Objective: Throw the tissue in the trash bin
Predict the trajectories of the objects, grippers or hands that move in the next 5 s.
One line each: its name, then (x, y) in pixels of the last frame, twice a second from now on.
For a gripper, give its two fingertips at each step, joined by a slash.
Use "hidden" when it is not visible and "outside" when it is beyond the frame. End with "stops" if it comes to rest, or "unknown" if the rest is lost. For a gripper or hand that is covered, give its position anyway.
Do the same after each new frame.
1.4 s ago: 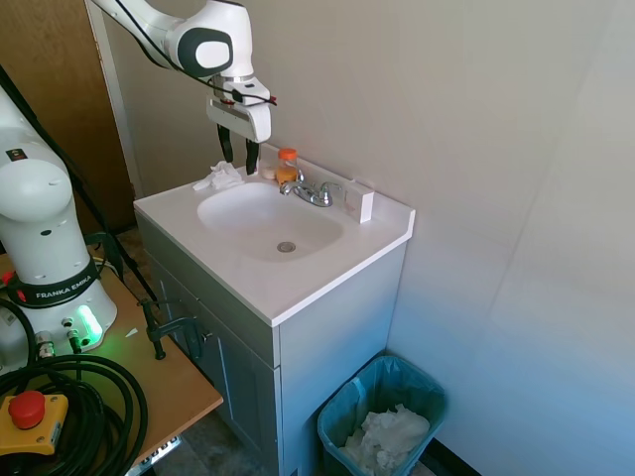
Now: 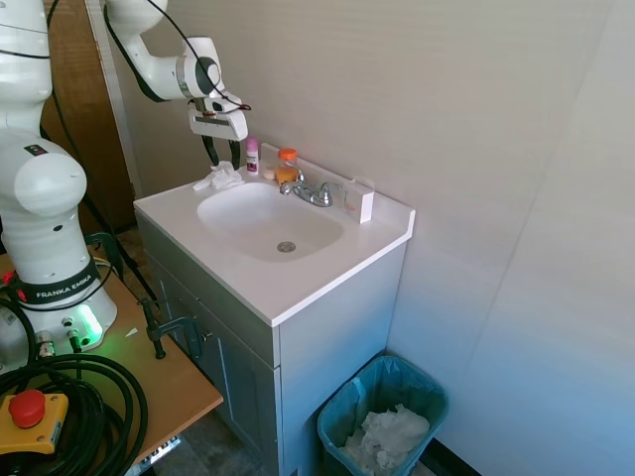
crumpled white tissue: (221, 178) (221, 179) (220, 180) (223, 178) (252, 153) (316, 149) (406, 225) (408, 265) (411, 306) (386, 409) (379, 436)
robot gripper: (216, 166)/(236, 170) (218, 172)/(236, 181) (220, 175)/(234, 184) (225, 173)/(233, 180) (257, 149)/(261, 154) (320, 146)/(321, 151) (401, 221)/(401, 228) (406, 262)/(407, 269) (411, 303)/(412, 310) (411, 311)/(414, 322) (416, 303)/(418, 316)

